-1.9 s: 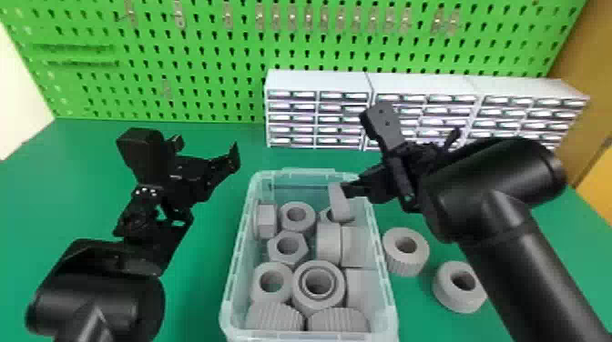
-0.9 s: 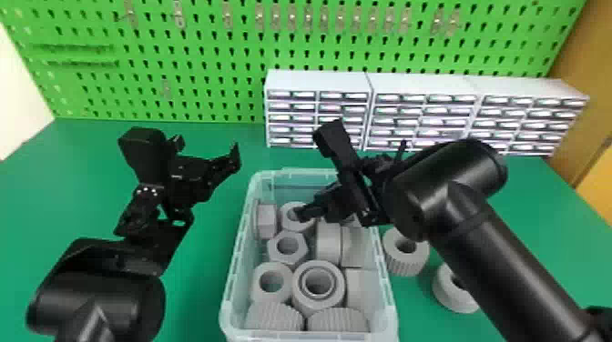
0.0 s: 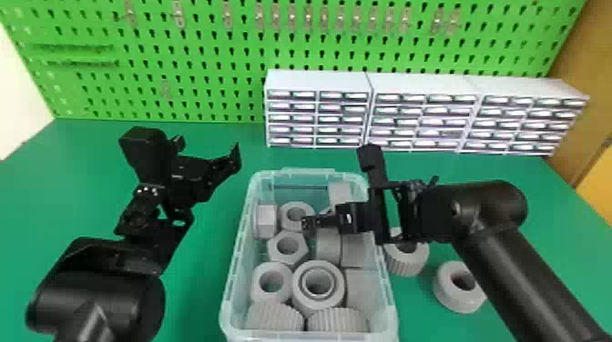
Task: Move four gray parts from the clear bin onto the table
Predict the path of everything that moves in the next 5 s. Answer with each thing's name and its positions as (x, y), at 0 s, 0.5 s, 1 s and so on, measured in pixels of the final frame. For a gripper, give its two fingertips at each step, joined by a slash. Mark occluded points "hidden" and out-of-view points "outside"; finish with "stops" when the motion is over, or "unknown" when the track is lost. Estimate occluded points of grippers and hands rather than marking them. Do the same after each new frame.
robot's right gripper: (301, 221)/(320, 219) (302, 222)/(321, 219) (301, 223)/(320, 220) (295, 222)/(315, 217) (286, 219)/(306, 212) (282, 222)/(300, 215) (277, 225)/(295, 217) (265, 230)/(283, 222) (263, 226)/(281, 218) (256, 227)/(275, 218) (263, 228)/(282, 220)

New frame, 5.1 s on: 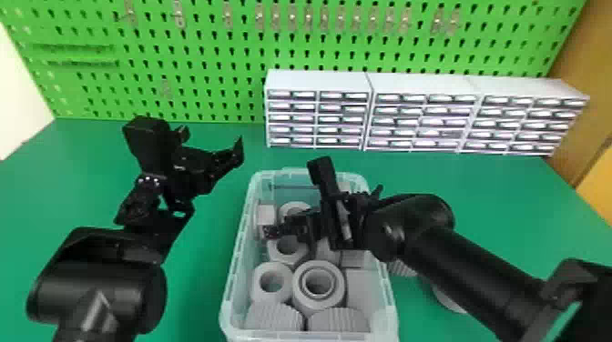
gray plastic nut: (266, 221) (266, 221) (266, 221) (264, 219) (262, 218) (260, 216) (261, 213) (278, 202) (292, 194) (292, 197) (292, 200)
robot's right gripper: (263, 228)/(282, 220) (256, 234)/(274, 225) (255, 232)/(273, 222) (251, 231)/(270, 221) (251, 229)/(267, 220) (254, 228)/(261, 224) (252, 220)/(258, 216) (256, 210)/(263, 205) (286, 201)/(288, 200) (300, 190)/(302, 189) (298, 192)/(300, 191)

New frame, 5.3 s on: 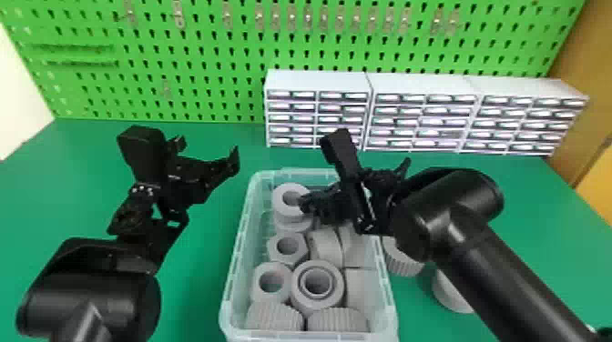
robot's right gripper: (298, 200)/(300, 199) (319, 212)/(321, 212) (323, 216)/(329, 213) (314, 221)/(338, 208) (313, 222)/(338, 209) (313, 223)/(338, 210) (301, 219)/(325, 206) (282, 219)/(305, 203) (280, 213)/(302, 198) (276, 213)/(297, 196) (275, 214)/(295, 197)

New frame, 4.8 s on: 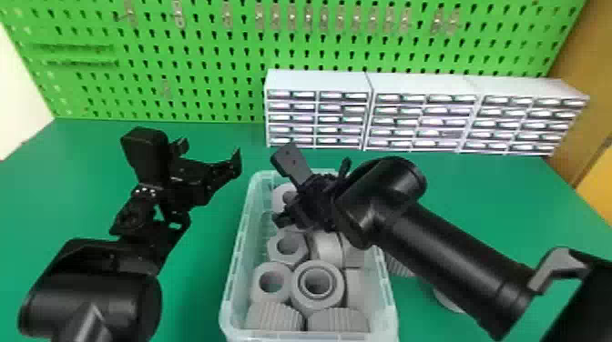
robot's right gripper: (275, 215)/(296, 197) (276, 212)/(296, 195) (273, 213)/(292, 195) (260, 215)/(279, 195) (261, 219)/(280, 200) (270, 224)/(288, 205) (270, 225)/(288, 206) (266, 217)/(283, 197) (272, 224)/(289, 204) (276, 228)/(291, 209) (278, 217)/(284, 210)

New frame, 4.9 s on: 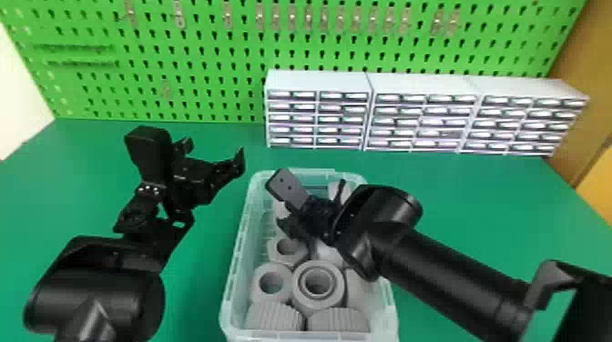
gray plastic nut: (293, 207) (290, 209) (277, 187) (299, 164) (357, 157) (418, 169) (443, 199) (468, 229) (477, 244) (475, 249) (474, 253)
robot's left gripper: (198, 140)/(245, 149) (198, 141)/(244, 150) (193, 146)/(240, 155) (184, 147)/(231, 155) (177, 149)/(224, 156) (178, 146)/(226, 154) (182, 144)/(229, 152) stops
robot's right gripper: (279, 218)/(285, 210) (275, 217)/(281, 209) (262, 197)/(268, 189) (278, 172)/(285, 165) (335, 162)/(344, 156) (423, 173)/(433, 169) (467, 208)/(478, 206) (463, 238)/(474, 237) (454, 248)/(464, 248) (453, 249)/(475, 248) (450, 246)/(479, 245)

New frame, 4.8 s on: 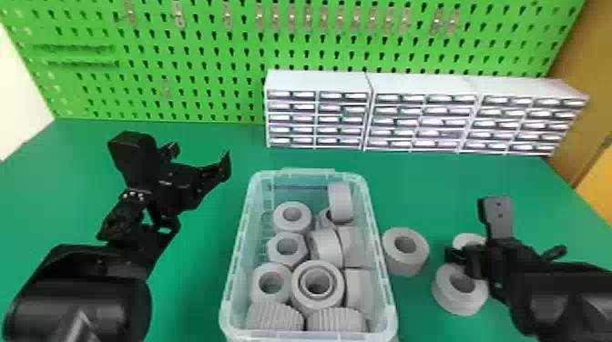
robot's right gripper: (451, 249)/(480, 248) (449, 230)/(479, 230) (434, 216)/(464, 209) (394, 238)/(423, 225) (383, 236)/(410, 218) (388, 255)/(414, 235) (393, 275)/(416, 252) (393, 286)/(415, 262) (393, 292)/(414, 267) (392, 293)/(412, 266) (393, 286)/(413, 260)

